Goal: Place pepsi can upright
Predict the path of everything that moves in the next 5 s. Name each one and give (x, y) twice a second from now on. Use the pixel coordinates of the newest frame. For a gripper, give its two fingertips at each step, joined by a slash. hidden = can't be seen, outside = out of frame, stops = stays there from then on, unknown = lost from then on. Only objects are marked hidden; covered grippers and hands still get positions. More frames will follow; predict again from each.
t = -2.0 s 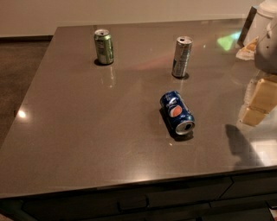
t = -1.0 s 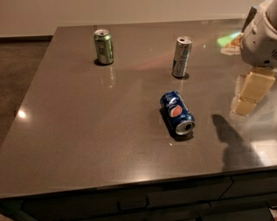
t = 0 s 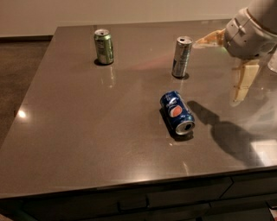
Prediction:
robot gripper: (193, 46)/(234, 104) (183, 52)/(233, 107) (174, 63)/(234, 111) (163, 76)/(228, 113) (156, 88)/(223, 113) (154, 97)/(221, 112) (152, 105)/(219, 111) (153, 111)/(220, 112) (153, 117)/(221, 112) (156, 120)/(212, 115) (166, 122)/(197, 120)

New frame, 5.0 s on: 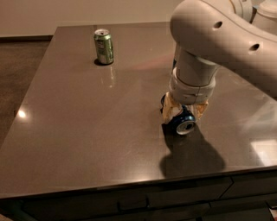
blue pepsi can: (178, 113) (178, 108) (177, 101) (173, 93) (172, 91) (174, 94) (171, 104) (162, 112) (153, 116) (147, 114) (145, 114)
robot gripper: (166, 122)/(197, 120) (165, 117)/(196, 118) (162, 104)/(193, 112) (158, 89)/(185, 107) (160, 81)/(180, 106) (164, 77)/(176, 106) (166, 83)/(170, 113) (159, 91)/(161, 120) (152, 94)/(151, 123) (148, 94)/(145, 122) (145, 95)/(141, 122)

